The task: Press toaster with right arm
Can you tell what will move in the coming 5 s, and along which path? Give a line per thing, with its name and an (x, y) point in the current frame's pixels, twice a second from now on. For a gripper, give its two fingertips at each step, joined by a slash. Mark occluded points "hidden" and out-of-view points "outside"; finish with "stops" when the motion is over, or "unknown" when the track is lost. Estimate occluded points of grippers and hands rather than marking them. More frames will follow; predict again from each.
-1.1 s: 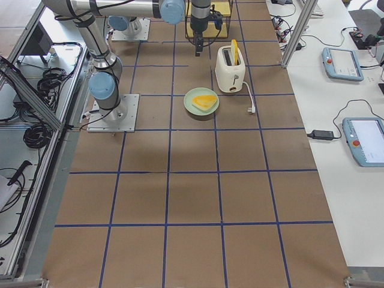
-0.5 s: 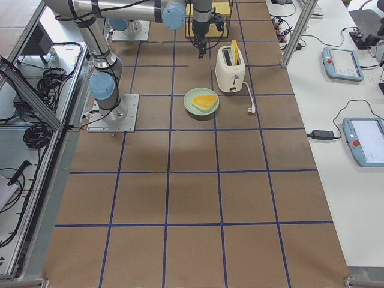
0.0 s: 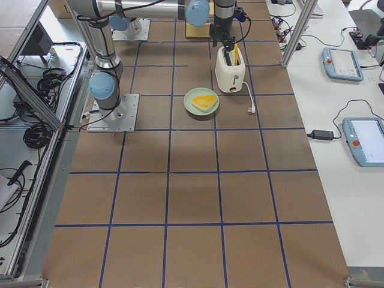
black robot gripper: (229, 61)/(230, 60) (235, 68)/(236, 68) (237, 73)/(238, 73) (237, 77)/(238, 77) (236, 79)/(238, 79) (237, 80)/(238, 80) (238, 83)/(239, 83) (237, 85)/(238, 85) (235, 87)/(237, 87) (237, 81)/(239, 81) (240, 73)/(241, 73)

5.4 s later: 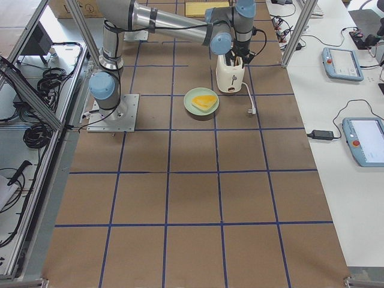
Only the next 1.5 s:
black robot gripper: (242, 68)/(243, 67) (231, 61)/(232, 60) (221, 54)/(222, 53) (213, 49)/(214, 48)

